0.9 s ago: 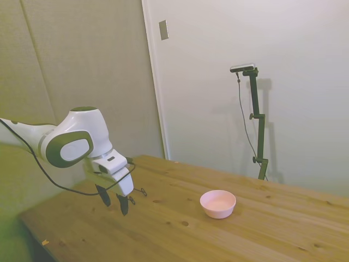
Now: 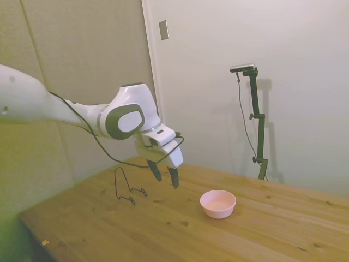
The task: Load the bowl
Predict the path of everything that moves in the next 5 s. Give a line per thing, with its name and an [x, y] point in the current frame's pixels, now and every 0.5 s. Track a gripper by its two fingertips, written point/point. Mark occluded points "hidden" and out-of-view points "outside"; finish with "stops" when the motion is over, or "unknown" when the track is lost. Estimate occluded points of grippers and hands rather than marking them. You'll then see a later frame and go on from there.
pink bowl: [218, 204] [218, 204] [218, 204] [218, 204] [218, 204] [216, 204] [203, 197] [175, 181] [152, 172] [136, 174] [128, 177]
robot gripper: [160, 181]/[176, 189] [189, 187]/[206, 195] [193, 192]/[209, 199] [197, 196]/[213, 204] [200, 200]/[211, 206] [202, 200]/[207, 203] [190, 191]/[192, 193] [162, 173]/[163, 176] [139, 165]/[140, 168] [124, 166]/[125, 168] [116, 168]/[117, 170]

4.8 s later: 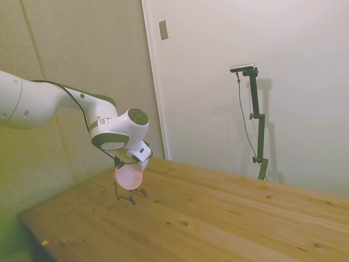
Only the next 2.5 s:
pink bowl: [128, 176] [128, 178] [128, 179] [128, 181] [128, 184] [128, 185]
robot gripper: [116, 167]/[117, 169] [116, 169]/[117, 171] [116, 170]/[117, 172] [116, 172]/[117, 175] [116, 174]/[118, 177] [115, 173]/[121, 177]

